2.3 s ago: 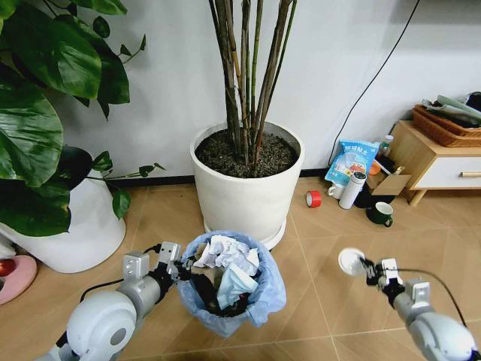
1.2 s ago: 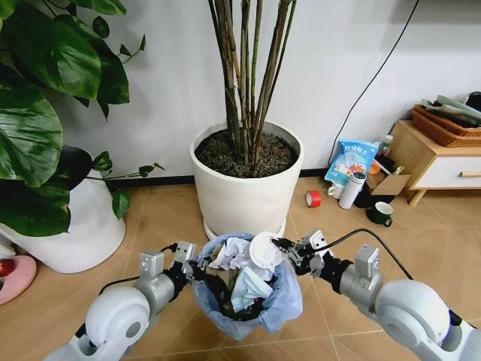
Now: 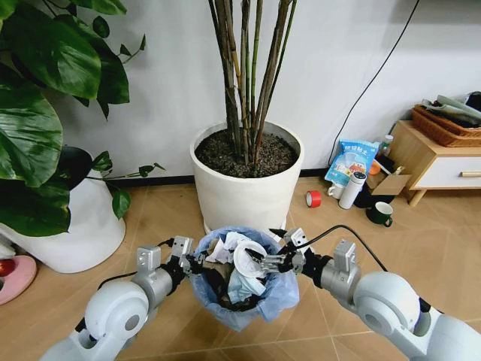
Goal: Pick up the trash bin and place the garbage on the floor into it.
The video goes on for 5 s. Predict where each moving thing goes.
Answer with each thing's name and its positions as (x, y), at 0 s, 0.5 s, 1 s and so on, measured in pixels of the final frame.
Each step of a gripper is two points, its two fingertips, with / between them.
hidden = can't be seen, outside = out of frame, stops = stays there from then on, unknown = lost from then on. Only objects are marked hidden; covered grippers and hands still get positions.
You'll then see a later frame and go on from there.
trash bin with blue liner: (244, 277) (242, 275) (235, 272) (234, 270) stops
white plastic cup lid: (250, 259) (248, 258) (241, 254) (240, 252) (238, 247) (238, 247) (238, 248) (236, 250) (235, 250) (235, 252) (238, 257)
robot's left gripper: (209, 251)/(210, 251) (207, 250)/(207, 250) (200, 249)/(200, 249) (198, 247)/(198, 247) (197, 244)/(197, 244) (197, 244)/(197, 244) (196, 244)/(197, 244) stops
robot's right gripper: (268, 232)/(249, 250) (284, 215)/(260, 233) (307, 206)/(279, 218) (313, 216)/(284, 230) (312, 222)/(283, 235) (311, 221)/(283, 233) (311, 220)/(283, 233) (313, 218)/(284, 231) (327, 216)/(297, 228) (333, 217)/(303, 229) (340, 218)/(310, 229)

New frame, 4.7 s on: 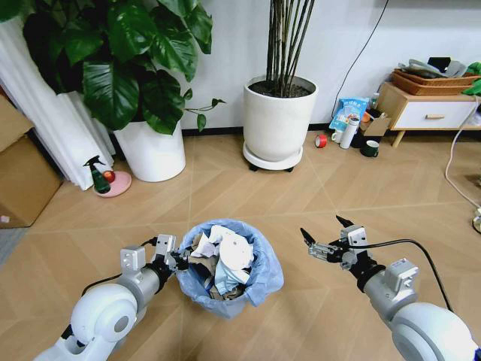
trash bin with blue liner: (230, 268) (231, 268) (231, 269) (231, 269) (231, 270) (217, 268) (201, 267) (192, 266) (187, 267) stops
white plastic cup lid: (235, 252) (240, 261) (237, 268) (233, 275) (233, 276) (221, 273) (207, 270) (198, 268) (194, 269) (195, 272) (195, 273)
robot's left gripper: (194, 246)/(194, 246) (194, 247)/(194, 247) (194, 246)/(194, 246) (194, 246)/(194, 246) (194, 247)/(194, 247) (183, 250)/(184, 250) (159, 260)/(159, 260) (155, 263)/(155, 263) (151, 263)/(151, 263) (150, 265)/(157, 262) (136, 268)/(157, 259)
robot's right gripper: (334, 218)/(304, 230) (342, 219)/(311, 229) (344, 221)/(313, 231) (344, 221)/(313, 231) (344, 222)/(313, 232) (346, 218)/(315, 227) (348, 217)/(317, 226) (349, 219)/(318, 227) (348, 220)/(317, 228) (348, 218)/(317, 226) (350, 215)/(319, 223)

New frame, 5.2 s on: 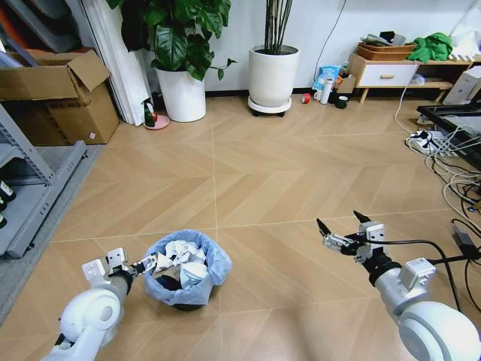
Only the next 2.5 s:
trash bin with blue liner: (187, 269) (187, 269) (185, 269) (172, 270) (167, 269) (168, 268)
white plastic cup lid: (195, 274) (195, 274) (192, 274) (179, 274) (174, 273) (175, 272)
robot's left gripper: (128, 267)/(155, 255) (93, 240)/(125, 227) (64, 229)/(110, 219) (73, 234)/(117, 223) (81, 233)/(123, 224) (88, 235)/(130, 227)
robot's right gripper: (351, 213)/(320, 221) (355, 212)/(323, 219) (361, 213)/(328, 220) (357, 213)/(325, 219) (360, 209)/(327, 215) (372, 208)/(339, 212)

